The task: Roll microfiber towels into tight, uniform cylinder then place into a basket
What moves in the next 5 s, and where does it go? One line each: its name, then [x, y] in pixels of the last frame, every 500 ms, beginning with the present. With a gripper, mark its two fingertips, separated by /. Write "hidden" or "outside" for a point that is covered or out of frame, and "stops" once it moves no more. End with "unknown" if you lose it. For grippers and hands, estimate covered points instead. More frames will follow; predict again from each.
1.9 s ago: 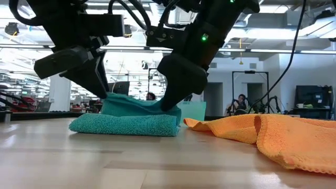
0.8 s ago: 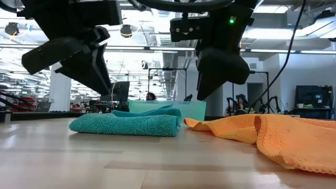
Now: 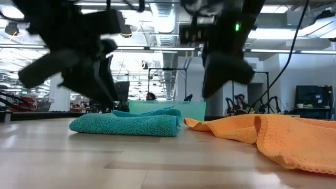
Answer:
teal microfiber towel: [128, 123] [124, 124] [122, 125] stops
robot's left gripper: [117, 101]/[113, 107] [113, 123]/[107, 129] [113, 123]/[107, 129] [109, 112]/[103, 119] [89, 69]/[77, 75] [102, 100]/[95, 107] [97, 119]/[89, 127] [96, 123]/[88, 131] [95, 124]/[88, 131] [100, 110]/[92, 117] [86, 53]/[77, 59]
robot's right gripper: [204, 96]/[203, 92] [156, 87]/[158, 85] [158, 120]/[161, 119] [164, 81]/[166, 81] [178, 38]/[176, 42] [158, 60]/[158, 63] [153, 128]/[153, 125] [151, 137]/[151, 135] [152, 133]/[152, 131] [153, 119]/[152, 117] [188, 93]/[184, 88]

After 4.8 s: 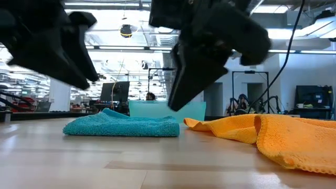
robot's left gripper: [96, 80]/[87, 87] [78, 33]/[69, 39] [78, 61]/[67, 67] [77, 91]/[63, 97] [95, 93]/[79, 103] [105, 93]/[87, 105] [94, 93]/[74, 104] [87, 116]/[67, 131] [93, 126]/[78, 140] [90, 137]/[83, 143] [68, 118]/[66, 119]
robot's right gripper: [174, 108]/[171, 105] [200, 75]/[197, 69] [182, 79]/[180, 75] [178, 83]/[176, 79] [175, 84]/[174, 81] [205, 97]/[204, 93] [178, 115]/[176, 103] [169, 130]/[166, 117] [169, 137]/[167, 126] [168, 136]/[167, 131] [160, 129]/[160, 129]

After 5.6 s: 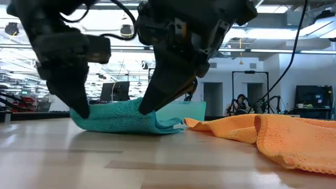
teal microfiber towel: [122, 118] [120, 118] [121, 119] [121, 120] [122, 121] [125, 121] [126, 120] [127, 119] [129, 120] [130, 121] [131, 122]
robot's left gripper: [84, 120]/[84, 120] [87, 123]/[88, 123] [86, 124]/[86, 124] [86, 124]/[87, 123] [89, 123]/[89, 122] [94, 120]/[94, 120] [92, 118]/[91, 119] [96, 81]/[90, 80] [102, 111]/[96, 114] [109, 114]/[107, 117] [105, 130]/[103, 133]
robot's right gripper: [146, 111]/[147, 112] [155, 121]/[156, 122] [131, 96]/[133, 101] [128, 103]/[131, 104] [139, 116]/[143, 116] [147, 121]/[150, 121] [152, 124]/[155, 124] [154, 125]/[157, 125] stops

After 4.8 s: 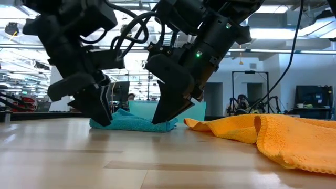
teal microfiber towel: [132, 122] [130, 123] [126, 123] [125, 123] [125, 123] [125, 123] [123, 123] [120, 123] [118, 123] [119, 122] [122, 122]
robot's left gripper: [108, 126]/[106, 131] [97, 135]/[95, 137] [88, 138]/[86, 139] [88, 137]/[86, 138] [88, 137]/[86, 139] [88, 137]/[85, 138] [87, 137]/[84, 139] [89, 135]/[85, 138] [85, 113]/[78, 118] [83, 106]/[71, 114] [89, 122]/[80, 130]
robot's right gripper: [155, 126]/[157, 126] [157, 129]/[162, 128] [171, 115]/[174, 115] [168, 107]/[159, 102] [173, 95]/[169, 89] [171, 123]/[168, 112] [159, 132]/[158, 121] [158, 139]/[157, 133] [158, 139]/[158, 137] stops

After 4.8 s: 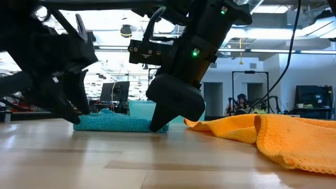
teal microfiber towel: [120, 123] [124, 121] [122, 121] [105, 120] [106, 122] [107, 125] [69, 130] [77, 128] stops
robot's left gripper: [87, 114]/[78, 122] [92, 125]/[84, 132] [78, 133]/[77, 133] [36, 125]/[33, 126] [51, 102]/[50, 102] [76, 117]/[76, 117] [84, 116]/[84, 117] [72, 96]/[71, 96] [69, 124]/[67, 124] [62, 103]/[60, 103] [44, 136]/[40, 137]
robot's right gripper: [157, 137]/[157, 137] [157, 139]/[157, 138] [156, 142]/[156, 141] [150, 136]/[149, 136] [147, 132]/[146, 132] [131, 125]/[131, 124] [139, 129]/[138, 128] [136, 127]/[136, 127] [135, 126]/[134, 125] [134, 124]/[134, 124] [137, 126]/[136, 125]

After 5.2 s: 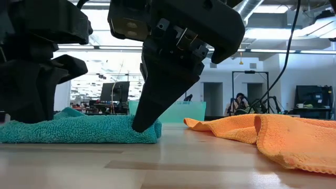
teal microfiber towel: [78, 129] [88, 128] [95, 128] [95, 128] [95, 128] [95, 128] [95, 128] [94, 128] [93, 126] [98, 123] [101, 118]
robot's left gripper: [45, 137]/[42, 138] [57, 134]/[55, 136] [58, 135]/[55, 136] [59, 134]/[56, 135] [59, 134]/[57, 135] [59, 134]/[57, 135] [60, 134]/[58, 135] [60, 134]/[58, 135] [61, 134]/[59, 135] [59, 109]/[57, 110] [49, 78]/[45, 79]
robot's right gripper: [137, 127]/[136, 126] [167, 117]/[164, 116] [193, 76]/[190, 72] [212, 72]/[210, 71] [180, 94]/[174, 92] [153, 106]/[148, 98] [160, 127]/[149, 113] [156, 140]/[151, 129] [150, 140]/[150, 139] [143, 124]/[143, 126] [135, 98]/[136, 102]

